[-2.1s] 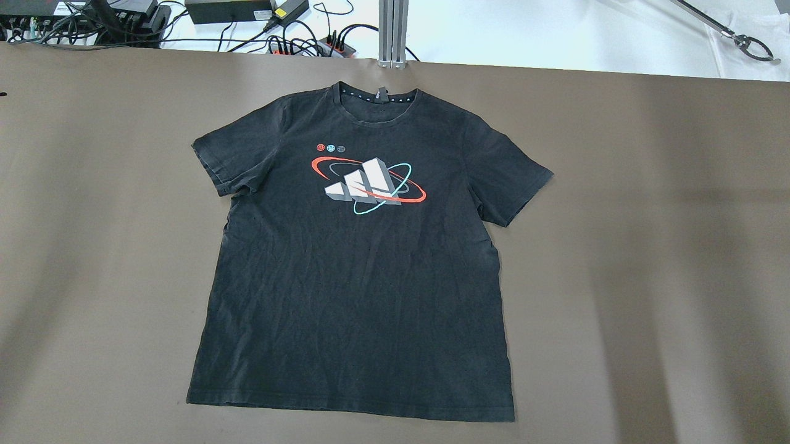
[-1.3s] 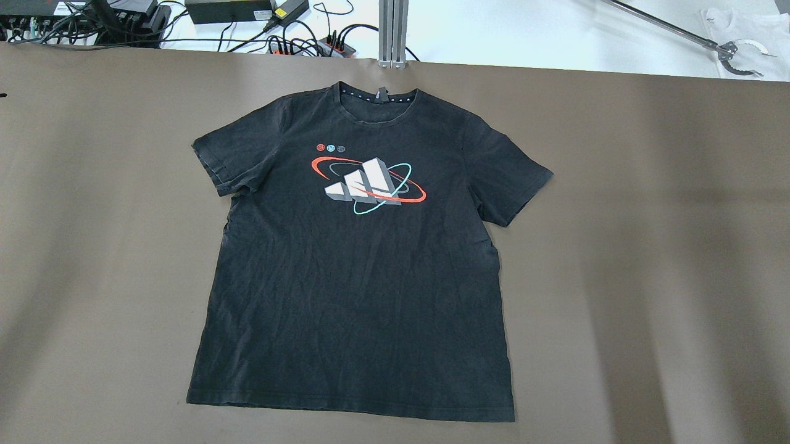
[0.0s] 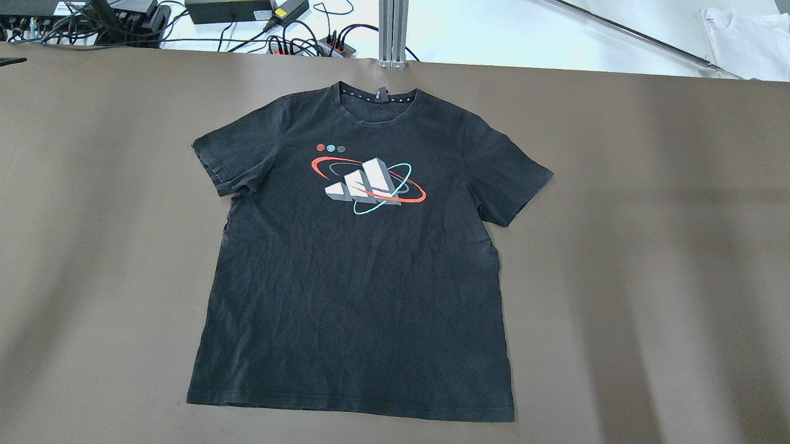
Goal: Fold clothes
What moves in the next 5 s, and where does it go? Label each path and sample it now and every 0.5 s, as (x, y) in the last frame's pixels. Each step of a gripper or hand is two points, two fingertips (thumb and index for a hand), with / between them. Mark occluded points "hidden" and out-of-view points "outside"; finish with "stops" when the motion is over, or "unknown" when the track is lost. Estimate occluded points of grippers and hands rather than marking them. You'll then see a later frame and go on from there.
robot's left gripper: outside (5, 103)/(56, 125) (108, 105)/(148, 126) (169, 116)/(204, 131) (186, 134)/(209, 143) (189, 139)/(206, 146) (198, 143)/(198, 143) (224, 129)/(225, 129) (291, 130)/(292, 130) (320, 150)/(320, 150) (322, 143)/(328, 143)
robot's right gripper: outside (733, 170)/(782, 151) (612, 171)/(654, 160) (584, 176)/(625, 167) (577, 185)/(616, 175) (575, 187)/(615, 177) (575, 188)/(614, 178) (575, 188)/(614, 178) (575, 189)/(614, 179) (572, 193)/(611, 183) (570, 194)/(609, 184)

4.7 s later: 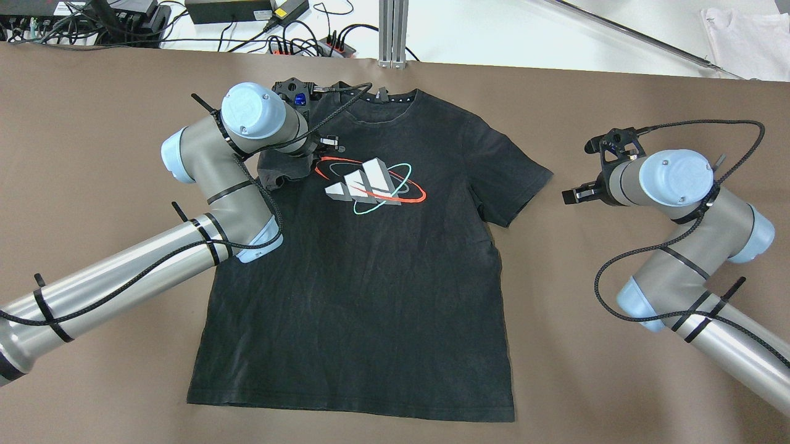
robot's left gripper: (321, 151)/(322, 151) (321, 137)/(334, 137) (306, 134)/(345, 133) (306, 135)/(346, 134) (307, 135)/(346, 134) (307, 134)/(346, 134) (306, 134)/(346, 133) (305, 134)/(344, 134) (304, 134)/(344, 134) (296, 123)/(336, 123) (276, 113)/(315, 114)
robot's right gripper: (571, 194)/(610, 183) (568, 191)/(606, 181) (543, 169)/(580, 166) (537, 164)/(567, 163) (547, 163)/(559, 163) (550, 159)/(550, 159) (548, 163)/(568, 164) (538, 169)/(563, 171) (543, 170)/(550, 171) (532, 156)/(532, 156) (470, 120)/(470, 120)

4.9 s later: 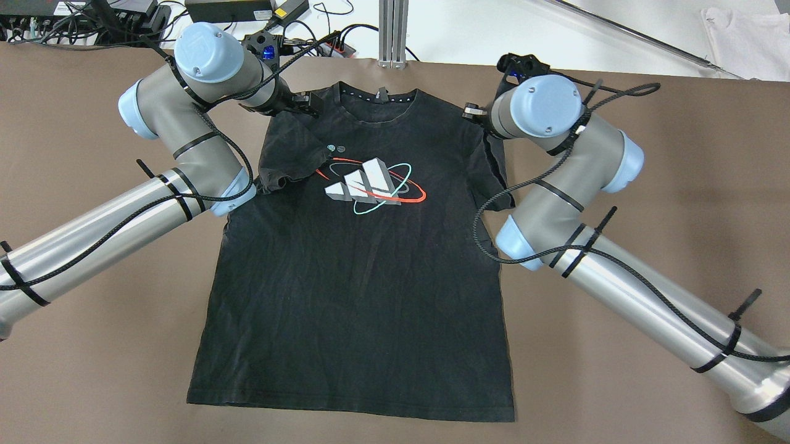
hand on the left: outside outside outside outside outside outside outside outside outside (610, 2)/(598, 3) (580, 3)/(568, 7)
robot's left gripper: (278, 113)/(317, 115) (274, 113)/(313, 115) (273, 114)/(312, 116) (281, 111)/(320, 109) (271, 151)/(311, 143) (242, 232)/(280, 219) (207, 317)/(247, 303) (182, 375)/(222, 361) (173, 402)/(213, 390) (187, 399)/(207, 394) (191, 398)/(202, 395)
robot's right gripper: (484, 123)/(484, 123) (430, 123)/(430, 123) (407, 126)/(408, 127) (391, 130)/(423, 139) (424, 193)/(464, 205) (449, 274)/(489, 292) (458, 353)/(496, 376) (482, 383)/(516, 405) stops

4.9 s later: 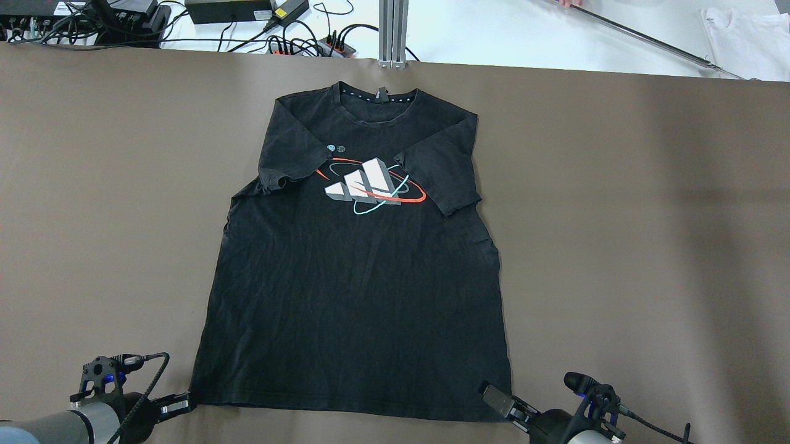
black printed T-shirt: (358, 261) (358, 261) (358, 261) (358, 261) (358, 261) (359, 256) (362, 243) (359, 257) (346, 320) (340, 345) (337, 333)
metal reacher grabber tool: (642, 36) (650, 28) (659, 21) stops
hand on the right: outside outside outside (773, 5)/(749, 54) (765, 19)/(749, 51) (760, 26)/(750, 49) stops
robot's left gripper: (190, 398)/(203, 395) (196, 394)/(197, 394) (198, 395)/(199, 394) (199, 395)/(200, 394) (202, 393)/(203, 393) (201, 368)/(202, 368) (205, 294)/(206, 294) (196, 298)/(198, 297) outside outside (179, 310)/(181, 310)
robot's right gripper: (484, 386)/(519, 407) (491, 388)/(526, 408) (500, 402)/(534, 418) (504, 408)/(518, 415) (509, 407)/(510, 407) (500, 382)/(500, 383) (501, 320)/(502, 321) (512, 347)/(513, 347) outside outside (508, 392)/(509, 392)

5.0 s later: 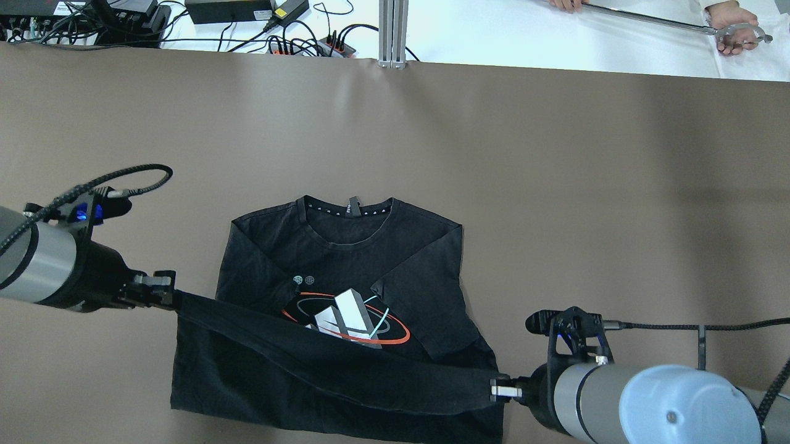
black printed T-shirt: (337, 333) (340, 315) (340, 299) (336, 291) stops
robot's left gripper: (179, 306)/(180, 306) (172, 244)/(173, 243) (203, 200)/(204, 200) (218, 188)/(219, 187) (224, 195)/(225, 194) (223, 194)/(224, 194) (207, 192)/(230, 193) (170, 242)/(212, 247) (161, 293)/(201, 302) (175, 312)/(200, 319) (176, 317)/(200, 324)
robot's right gripper: (507, 388)/(508, 388) (509, 310)/(510, 310) (502, 273)/(503, 273) (496, 264)/(497, 264) (498, 265)/(498, 265) (498, 264)/(499, 264) (478, 258)/(504, 261) (468, 257)/(511, 261) stops

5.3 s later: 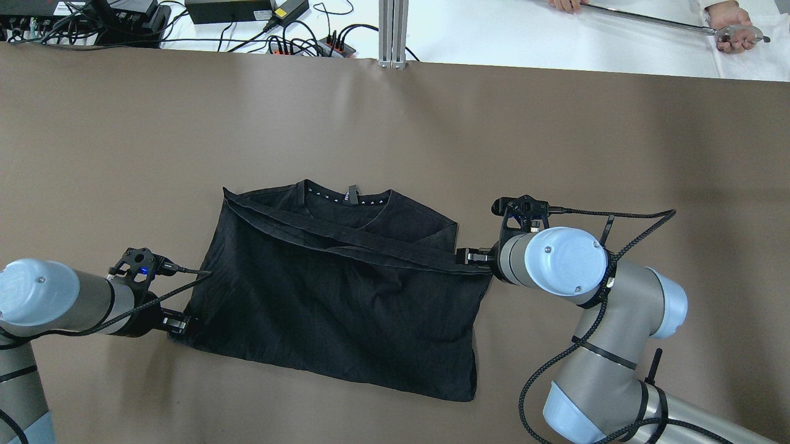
black printed T-shirt: (334, 291) (336, 291) (337, 288) (338, 273) (342, 246) (357, 232) stops
robot's left gripper: (175, 320)/(200, 327) (187, 326)/(189, 327) (187, 317)/(188, 318) (183, 252)/(185, 253) (229, 167)/(230, 168) (277, 125)/(279, 126) (279, 112)/(288, 114) (247, 98)/(282, 106) (242, 101)/(279, 110) stops
robot's right gripper: (468, 258)/(512, 262) (468, 258)/(512, 263) (469, 259)/(513, 263) (470, 259)/(513, 263) (470, 259)/(514, 263) (470, 259)/(514, 263) (469, 258)/(513, 263) (468, 255)/(506, 271) (450, 265)/(481, 285) (437, 283)/(458, 298) (443, 288)/(446, 290)

